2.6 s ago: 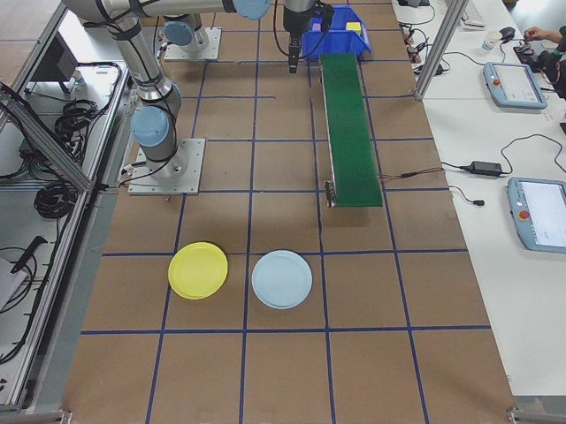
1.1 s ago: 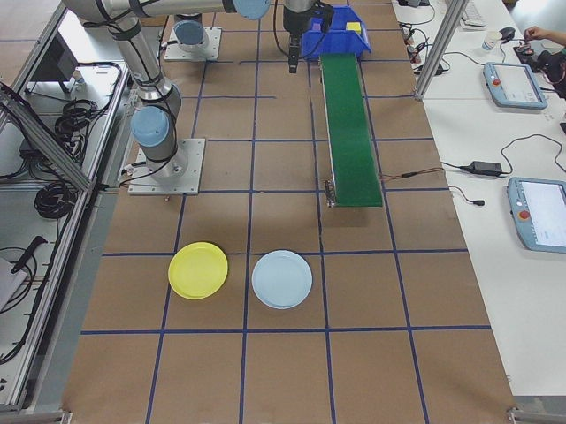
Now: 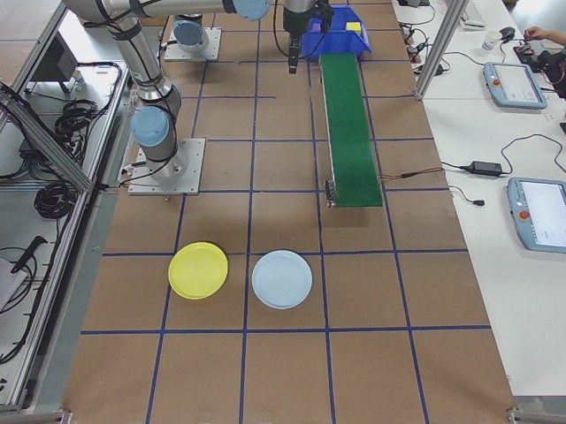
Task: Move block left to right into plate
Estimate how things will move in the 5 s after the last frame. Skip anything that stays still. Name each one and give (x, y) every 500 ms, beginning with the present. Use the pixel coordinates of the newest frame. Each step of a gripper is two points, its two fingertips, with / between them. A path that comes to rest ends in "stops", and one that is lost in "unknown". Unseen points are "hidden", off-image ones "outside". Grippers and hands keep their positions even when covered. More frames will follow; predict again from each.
purple cube: (317, 26) hidden hidden hidden hidden hidden (340, 2) (340, 17) (340, 38) (341, 56) (342, 61)
right gripper: outside outside outside outside (337, 7)/(337, 2) outside outside outside outside (339, 43)/(339, 36) (342, 21)/(342, 15)

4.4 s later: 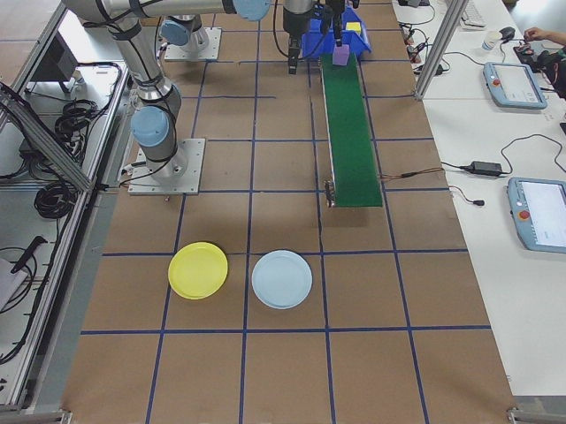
purple cube: (341, 55) (342, 60) (343, 66) (344, 71) (344, 76) (345, 81) (346, 87) (347, 92) (348, 96) hidden hidden
yellow cube: (354, 29) (354, 29) (354, 29) (354, 29) (354, 29) (354, 25) (355, 16) (355, 7) (356, 1) hidden hidden
left gripper: (293, 74)/(293, 69) (293, 74)/(293, 69) (293, 74)/(293, 69) (293, 74)/(293, 69) (293, 74)/(293, 69) (293, 74)/(293, 69) (293, 75)/(293, 69) (293, 75)/(293, 70) (299, 83)/(299, 77) (319, 107)/(320, 100) (338, 131)/(340, 123)
right gripper: (339, 47)/(339, 41) (342, 25)/(341, 19) (346, 18)/(345, 11) (352, 20)/(351, 14) (358, 23)/(356, 17) (361, 25)/(359, 19) outside outside outside outside outside

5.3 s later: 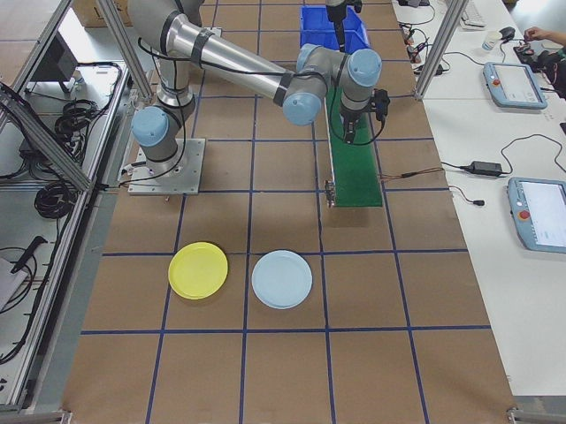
purple cube: hidden hidden (351, 125) (352, 131) (353, 137) (354, 143) (355, 149) (356, 156) (356, 164) (358, 171) (359, 178)
yellow cube: hidden hidden (337, 69) (338, 74) (339, 79) (340, 85) (341, 90) (341, 95) (342, 101) hidden hidden
left gripper: (348, 144)/(350, 135) (358, 156)/(359, 147) (366, 166)/(366, 156) (368, 169)/(367, 159) (370, 172)/(369, 161) (371, 173)/(369, 163) (370, 174)/(368, 163) (369, 174)/(367, 164) (367, 177)/(364, 166) (368, 182)/(365, 171) (368, 187)/(365, 176)

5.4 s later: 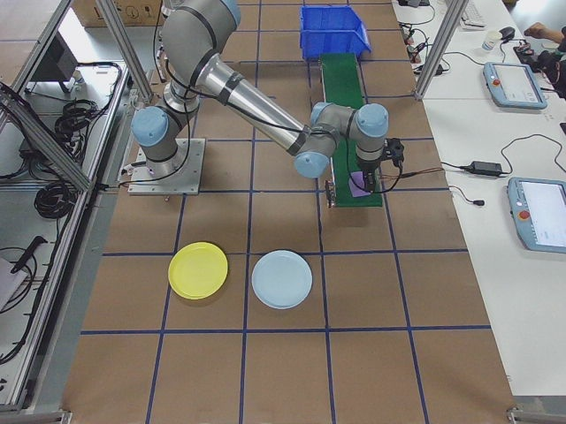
purple cube: (360, 184) (354, 195) (324, 231) (289, 270) (284, 277) (284, 280) stops
yellow cube: hidden (345, 128) (346, 133) (347, 139) (348, 145) (350, 152) (350, 159) (350, 168) (351, 175) (350, 180) (349, 185)
left gripper: (369, 192)/(365, 179) (363, 199)/(360, 187) (331, 237)/(330, 223) (296, 280)/(296, 264) (307, 270)/(306, 255) (325, 252)/(323, 238) (343, 227)/(339, 214) (358, 189)/(354, 177) (365, 189)/(358, 177) (363, 192)/(356, 180) (358, 195)/(353, 182)

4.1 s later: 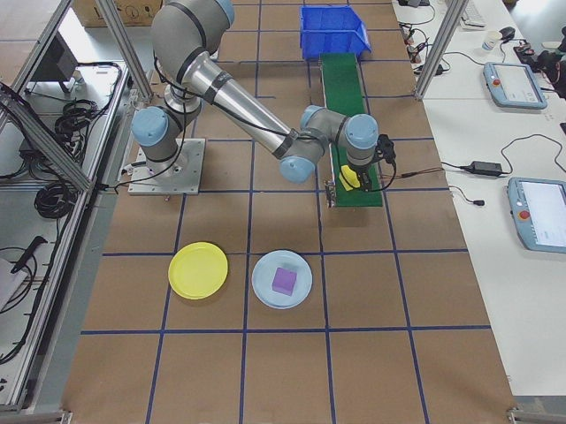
yellow cube: (351, 177) (350, 182) (348, 187) (315, 199) (273, 222) (219, 257) (215, 258) (210, 259) (205, 260) stops
left gripper: (367, 190)/(359, 178) (362, 193)/(356, 181) (356, 196)/(352, 183) (318, 210)/(317, 196) (271, 232)/(273, 218) (217, 261)/(224, 249) (239, 241)/(244, 229) (260, 221)/(264, 210) (282, 198)/(284, 188) (312, 107)/(313, 99) (307, 78)/(308, 71)

